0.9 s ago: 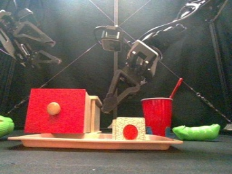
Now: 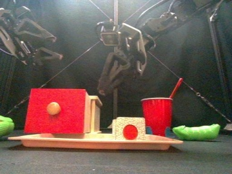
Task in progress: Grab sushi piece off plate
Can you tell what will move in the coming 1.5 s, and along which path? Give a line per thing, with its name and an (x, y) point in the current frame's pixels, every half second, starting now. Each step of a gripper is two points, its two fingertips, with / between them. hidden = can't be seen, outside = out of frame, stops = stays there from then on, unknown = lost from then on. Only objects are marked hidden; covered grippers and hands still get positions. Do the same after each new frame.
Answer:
right gripper: (101, 93)/(104, 94) (117, 107)/(121, 114) (120, 120)/(126, 125) (117, 126)/(124, 128)

